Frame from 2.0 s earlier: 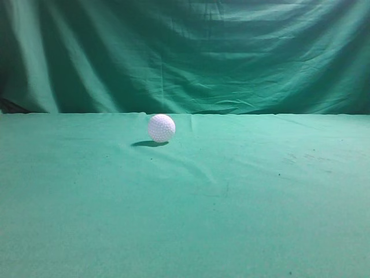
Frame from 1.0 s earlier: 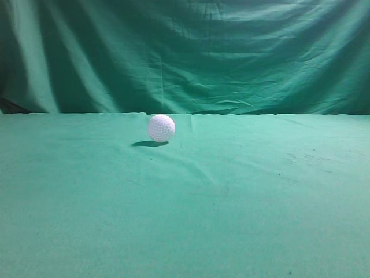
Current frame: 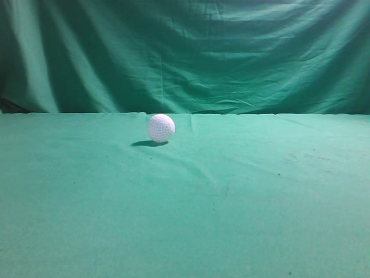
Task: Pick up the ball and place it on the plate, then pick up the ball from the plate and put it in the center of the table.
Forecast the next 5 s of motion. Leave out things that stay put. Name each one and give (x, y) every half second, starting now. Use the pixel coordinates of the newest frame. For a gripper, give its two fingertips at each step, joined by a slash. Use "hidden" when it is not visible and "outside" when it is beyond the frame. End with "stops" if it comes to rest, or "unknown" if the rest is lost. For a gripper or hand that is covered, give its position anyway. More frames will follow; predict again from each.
white dimpled ball: (161, 128) (161, 128) (161, 128) (161, 128) (161, 128) (160, 128) (158, 120) hidden hidden hidden hidden
left gripper: outside outside outside (132, 75)/(149, 72) (143, 102)/(177, 101) (145, 127)/(180, 129) (148, 128)/(172, 130) outside outside outside outside

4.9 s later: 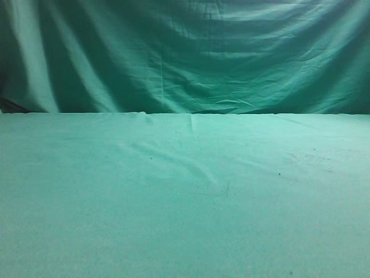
white dimpled ball: hidden hidden hidden hidden hidden hidden (14, 131) (106, 137) (181, 144) (230, 147) (246, 146)
right gripper: outside outside outside outside outside outside outside outside (335, 51)/(345, 56) (272, 83)/(325, 92) (242, 119)/(297, 124)

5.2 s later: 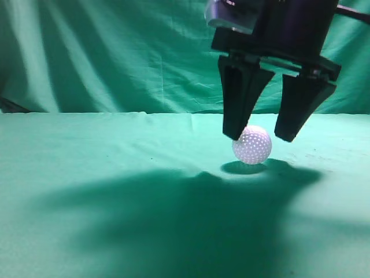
white dimpled ball: (252, 145) (252, 131) (239, 96) (211, 79) (184, 105) (177, 124) stops
right gripper: (230, 136)/(283, 138) (232, 143)/(273, 141) (222, 106)/(249, 106) (196, 89)/(221, 89) (168, 117)/(192, 114) (156, 133)/(191, 127) outside outside outside outside outside

